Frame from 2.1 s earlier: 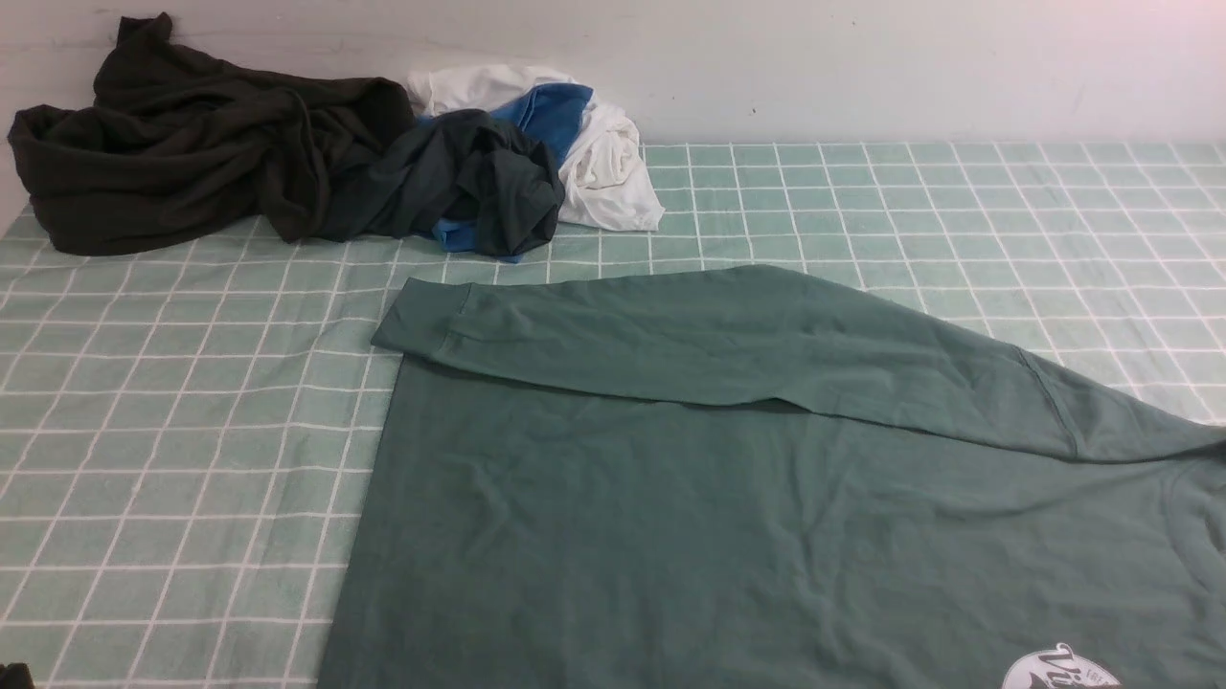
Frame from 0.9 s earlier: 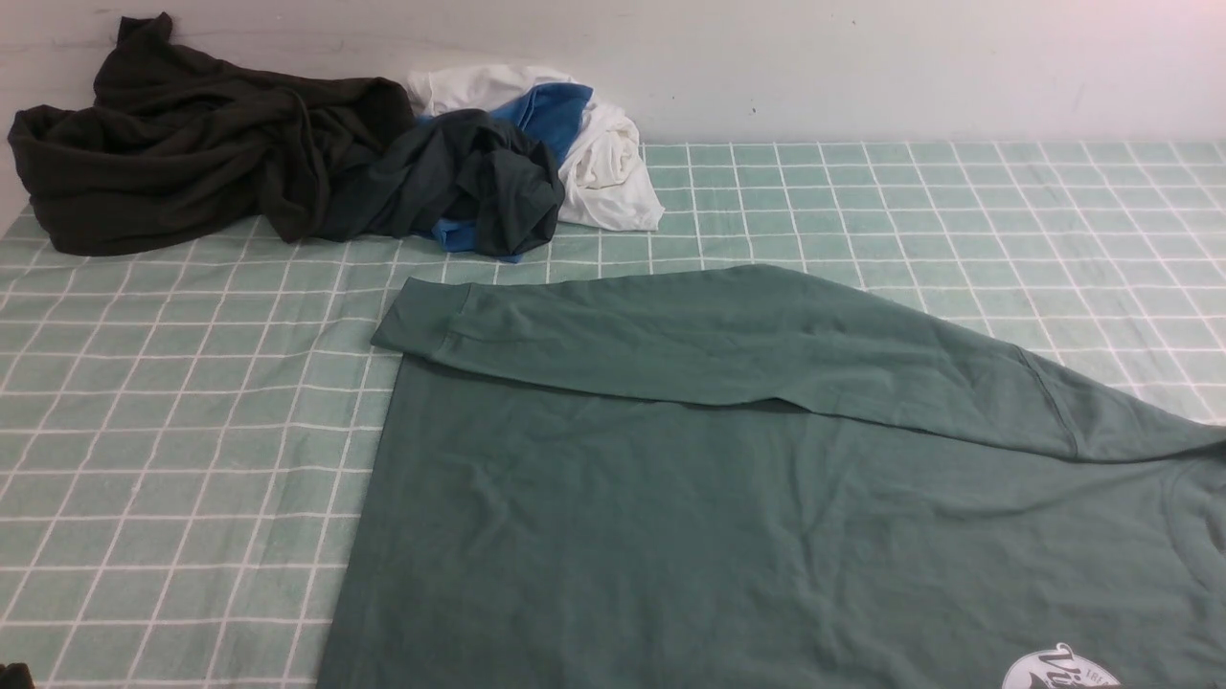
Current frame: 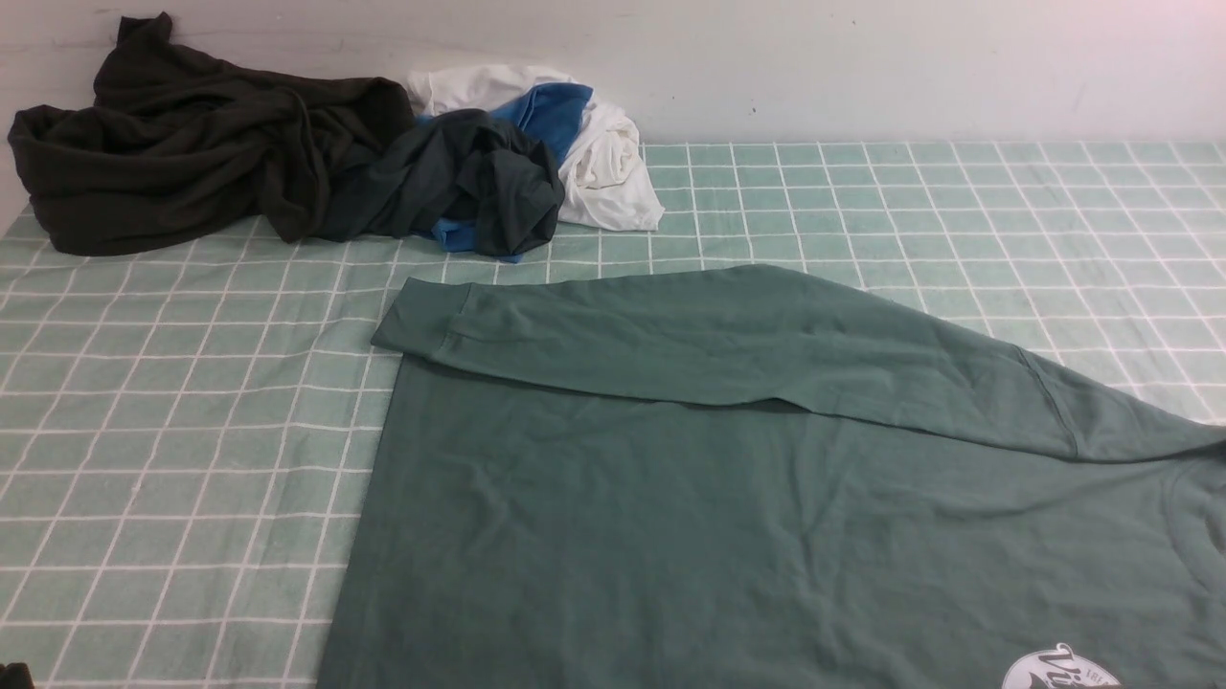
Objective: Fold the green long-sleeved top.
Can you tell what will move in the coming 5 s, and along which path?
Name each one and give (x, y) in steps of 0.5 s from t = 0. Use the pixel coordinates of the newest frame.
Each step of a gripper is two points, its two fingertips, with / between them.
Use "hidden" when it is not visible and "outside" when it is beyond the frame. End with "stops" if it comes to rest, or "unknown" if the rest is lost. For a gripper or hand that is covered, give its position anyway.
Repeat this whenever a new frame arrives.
robot's left gripper: (16, 687)/(16, 687) (17, 616)/(17, 616) (6, 589)/(6, 589) (98, 553)/(99, 553) (150, 607)/(151, 607) outside outside (434, 635)/(434, 636) (503, 444)/(503, 445) (485, 442)/(486, 443) (491, 444)/(492, 445)
robot's right gripper: outside outside outside outside (1103, 491)/(1103, 491) outside outside outside (1153, 675)/(1214, 662) outside outside

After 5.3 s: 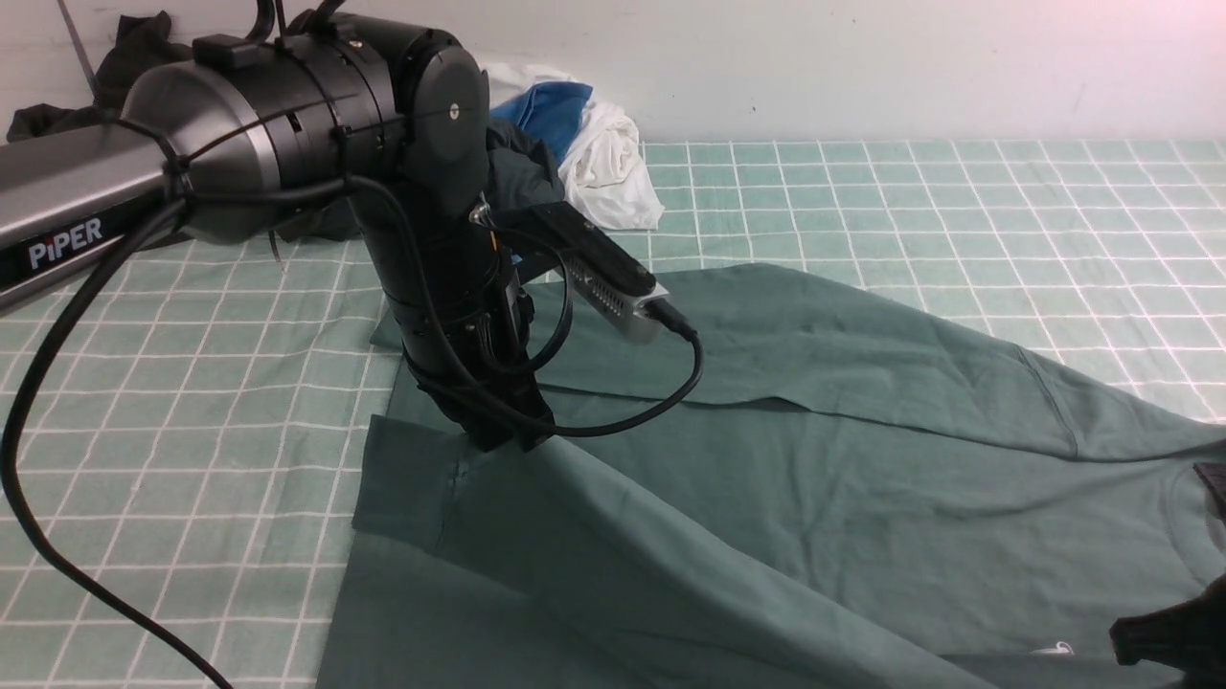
robot's left gripper: (491, 444)/(492, 445) (502, 426)/(503, 427) (460, 301)/(514, 340) (352, 338)/(419, 347) (400, 333)/(405, 334) (456, 215)/(459, 215) (329, 611)/(338, 614) outside outside outside outside
robot's right gripper: outside outside outside (1155, 534)/outside (1153, 531)/outside (1147, 522)/(1222, 527) (1113, 528)/(1185, 531) outside outside/(1175, 651) (1117, 687)/(1181, 643) (1116, 685)/(1181, 641)

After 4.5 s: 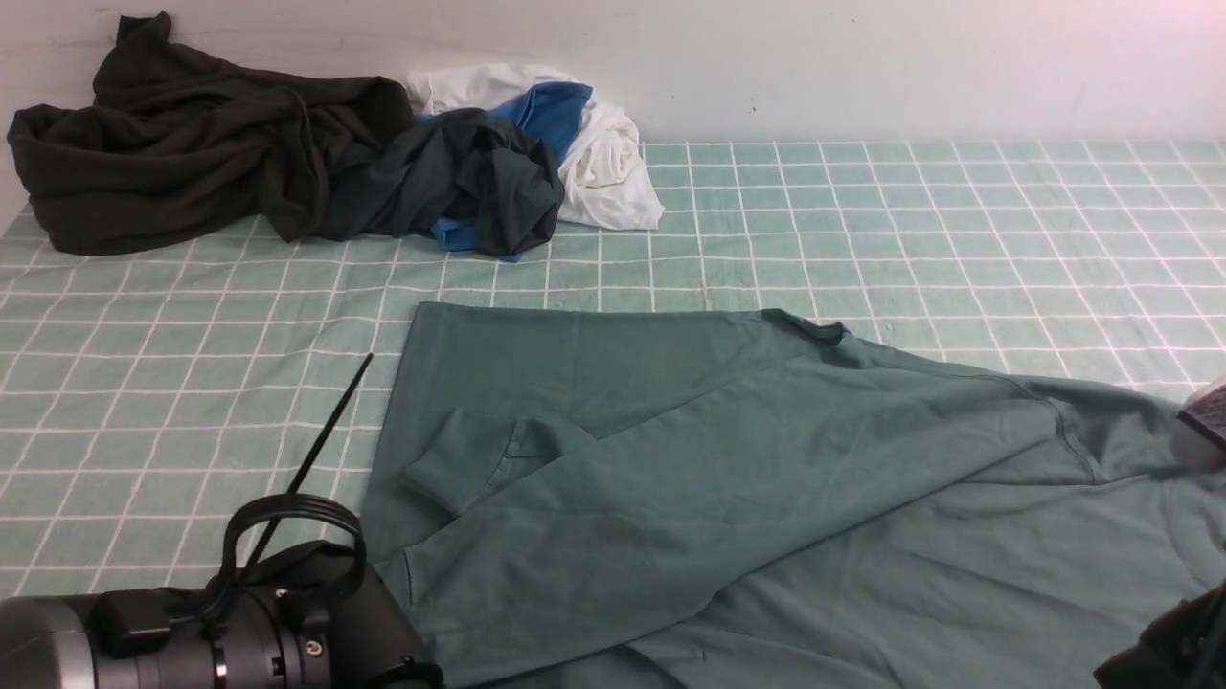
green long-sleeved top: (778, 521) (778, 521) (778, 521) (776, 521) (774, 521) (772, 521) (774, 483) (776, 445) (779, 417) (787, 420) (790, 420)
robot's left gripper: outside outside outside outside outside outside (309, 523)/(311, 526) (407, 276)/(409, 279) (416, 268)/(434, 286) (438, 268)/(461, 278) (473, 304)/(473, 304)
robot's right gripper: (1117, 687)/(1182, 643) (1116, 685)/(1181, 641) (1116, 684)/(1179, 639) outside outside outside (1123, 497)/(1124, 492) (1012, 331)/(1013, 327) (1033, 320)/(1070, 295) (1016, 516)/(1062, 498) outside

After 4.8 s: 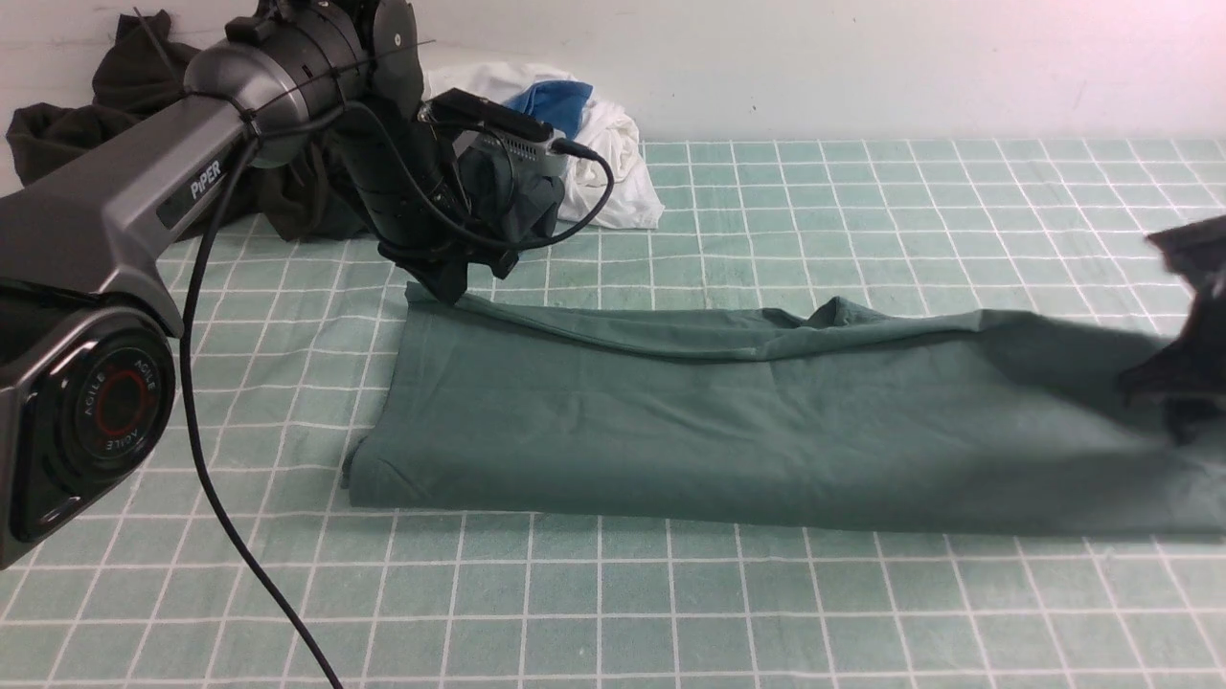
green long-sleeved top: (793, 419) (785, 421) (782, 418) (780, 415) (701, 384) (619, 398) (605, 410) stops
robot's left gripper: (458, 300)/(459, 300) (484, 305)/(484, 305) (484, 305)/(484, 305) (468, 222)/(468, 222) outside outside outside outside stops
robot's right gripper: (1192, 430)/outside outside (1203, 486)/outside outside (851, 137)/(856, 136) (452, 309)/(487, 293) (564, 171)/(623, 132) (756, 139)/(759, 137) (985, 196)/(985, 196) (974, 284)/(974, 284) outside

